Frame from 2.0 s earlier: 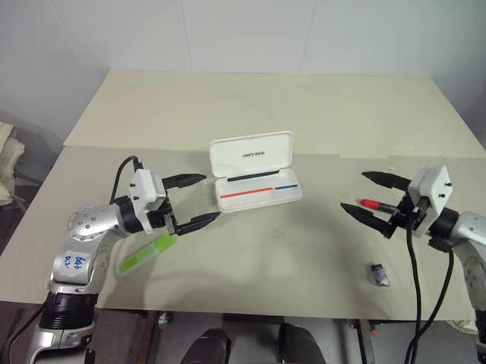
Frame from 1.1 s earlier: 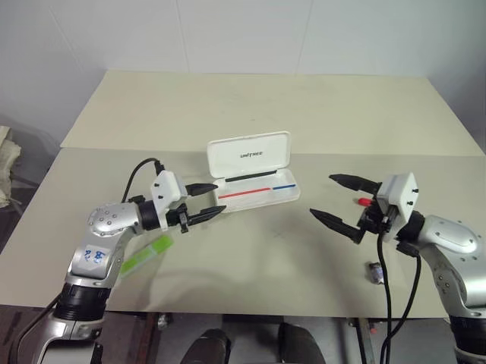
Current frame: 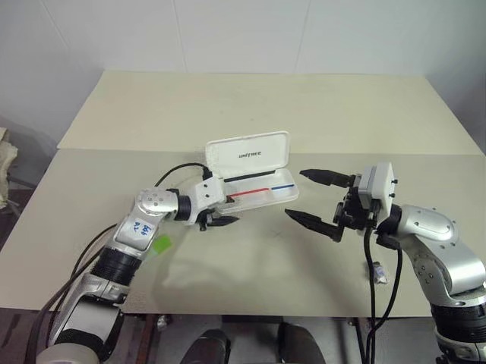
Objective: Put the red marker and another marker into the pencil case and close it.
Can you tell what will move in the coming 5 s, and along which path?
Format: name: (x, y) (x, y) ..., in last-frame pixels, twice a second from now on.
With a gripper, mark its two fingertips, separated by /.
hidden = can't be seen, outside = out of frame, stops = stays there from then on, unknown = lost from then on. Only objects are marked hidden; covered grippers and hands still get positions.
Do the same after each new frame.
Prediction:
white pencil case: (253, 171) (253, 171) (259, 177) (265, 190) (269, 200) (273, 204) (278, 207) (276, 208) (275, 208) (269, 208) (263, 207)
red-capped black marker: hidden hidden hidden hidden hidden (386, 207) hidden hidden (387, 206) (381, 203) (375, 203)
green highlighter: (143, 256) (143, 256) (143, 256) hidden hidden hidden hidden hidden hidden (139, 261) (134, 265)
small purple eraser: (378, 273) (378, 273) (378, 273) (378, 273) (379, 273) (380, 273) (380, 273) (380, 273) (379, 271) (374, 268) (368, 264)
left gripper: (235, 200)/(239, 218) (240, 204)/(243, 211) (245, 210)/(248, 216) (248, 223)/(250, 230) (251, 234)/(253, 241) (254, 238)/(256, 245) (259, 240)/(260, 253) (264, 236)/(264, 269) (257, 220)/(258, 256) (232, 204)/(234, 242) (219, 204)/(220, 243)
right gripper: (299, 172)/(285, 210) (301, 163)/(286, 202) (303, 165)/(289, 203) (305, 170)/(291, 208) (314, 178)/(300, 214) (331, 194)/(319, 228) (339, 202)/(328, 238) (332, 202)/(323, 238) (339, 203)/(333, 235) (365, 191)/(357, 218) (377, 198)/(370, 216)

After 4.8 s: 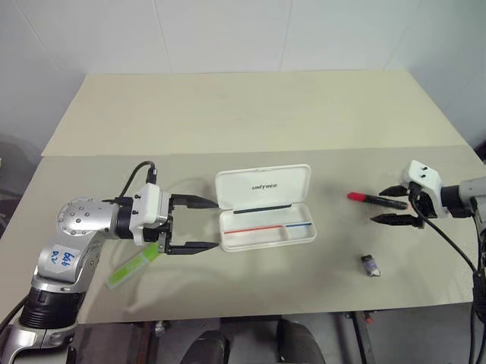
red-capped black marker: (377, 201) (371, 206) (339, 213) (308, 220) (275, 221) (249, 218) stops
green highlighter: (134, 265) (132, 265) (130, 266) (129, 267) (127, 269) (126, 271) (126, 271) (127, 270) (129, 267) (131, 267) (144, 250)
left gripper: (219, 206)/(219, 244) (219, 202)/(220, 240) (212, 204)/(215, 242) (206, 207)/(210, 243) (200, 210)/(206, 245) (197, 214)/(205, 248) (191, 218)/(200, 252) (162, 232)/(176, 262) (127, 248)/(146, 272) (135, 254)/(147, 268) (150, 239)/(159, 251)
right gripper: (379, 194)/(370, 219) (374, 203)/(371, 212) (343, 209)/(341, 218) (311, 214)/(310, 223) (277, 214)/(277, 223) (250, 206)/(254, 223) (253, 202)/(261, 234) (285, 200)/(290, 240) (323, 204)/(325, 242) (319, 206)/(325, 246) (315, 203)/(320, 243)

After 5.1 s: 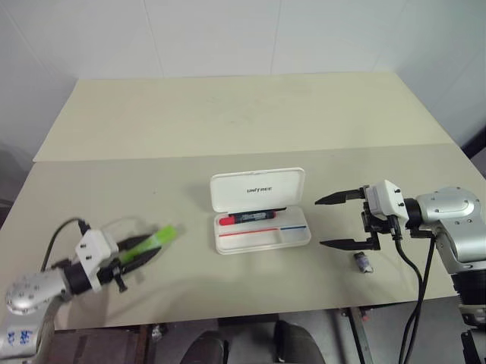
green highlighter: (147, 246) (197, 230) (231, 229) (246, 232) (249, 237) (250, 242) stops
left gripper: (153, 235)/(162, 247) (205, 220)/(211, 235) (239, 219)/(244, 235) (253, 222)/(258, 238) (256, 217)/(264, 244) (251, 212)/(261, 249) (236, 215)/(246, 256) (242, 223)/(246, 269) (248, 230)/(250, 277) (251, 234)/(254, 283) (247, 230)/(250, 278)
right gripper: (314, 202)/(319, 243) (317, 211)/(320, 252) (321, 213)/(320, 253) (323, 214)/(320, 254) (323, 214)/(319, 254) (322, 214)/(318, 253) (337, 219)/(332, 258) (366, 226)/(361, 265) (382, 232)/(368, 261) (389, 240)/(365, 259) (375, 255)/(353, 268)

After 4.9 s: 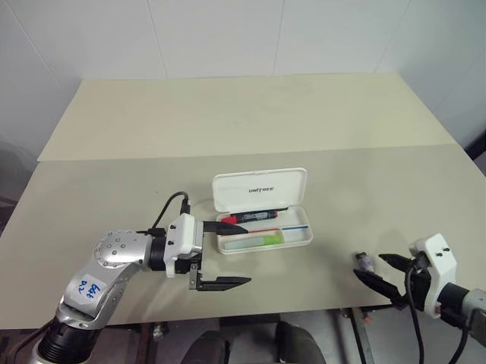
small purple eraser: (367, 264) (362, 262) (351, 247) (327, 231) (304, 229) (291, 231) (291, 231) stops
left gripper: (248, 231)/(251, 279) (244, 226)/(248, 273) (240, 223)/(243, 270) (232, 226)/(235, 271) (227, 228)/(231, 271) (226, 224)/(231, 268) (224, 216)/(229, 259) (221, 217)/(223, 235) (229, 225)/(230, 231) (241, 234)/(241, 237) (248, 243)/(248, 246)
right gripper: (378, 256)/(353, 270) (366, 255)/(352, 263) (350, 241)/(342, 247) (323, 226)/(319, 234) (298, 224)/(297, 234) (285, 218)/(287, 237) (292, 203)/(296, 236) (314, 194)/(316, 233) (324, 190)/(322, 229) (325, 186)/(322, 225) (324, 184)/(319, 222)

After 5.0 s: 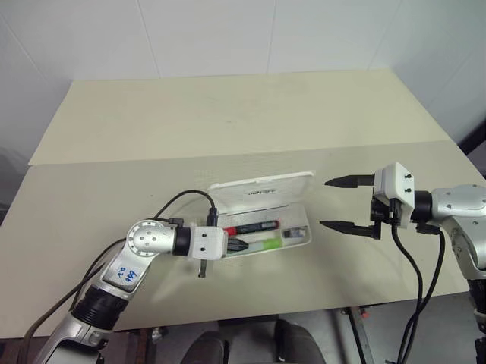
red-capped black marker: (251, 228) (248, 222) (246, 216) (248, 215) stops
green highlighter: (252, 246) (248, 237) (248, 236) (248, 234) (248, 232) (248, 231) (248, 231) (248, 231) (248, 231) (249, 234) (249, 236)
left gripper: (248, 244)/(248, 247) (249, 252)/(249, 255) (251, 246)/(251, 249) (250, 237)/(250, 240) (247, 230)/(248, 233) (246, 225)/(247, 228) (248, 222)/(249, 225) (247, 218)/(248, 221) (244, 220)/(245, 222) (245, 231)/(245, 234) (213, 213)/(214, 216)
right gripper: (324, 184)/(319, 222) (321, 183)/(316, 221) (318, 184)/(313, 222) (316, 186)/(311, 224) (315, 187)/(310, 225) (315, 187)/(310, 225) stops

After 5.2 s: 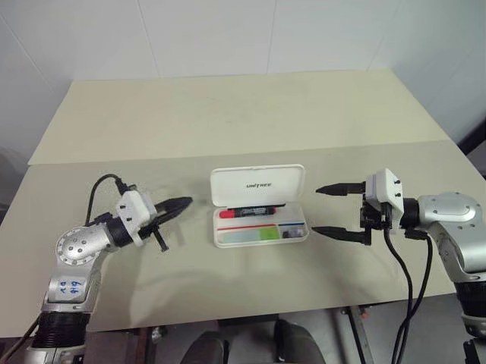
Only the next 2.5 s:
white pencil case: (258, 206) (259, 207) (261, 216) (262, 225) stops
left gripper: (191, 198)/(193, 201) (206, 176)/(207, 179) (219, 194)/(221, 197) (246, 229)/(247, 232) (234, 214)/(236, 219) (222, 199)/(225, 206)
right gripper: (316, 191)/(311, 228) (318, 186)/(313, 224) (321, 185)/(316, 223) (326, 184)/(321, 218) (324, 185)/(319, 220) (323, 187)/(316, 221)

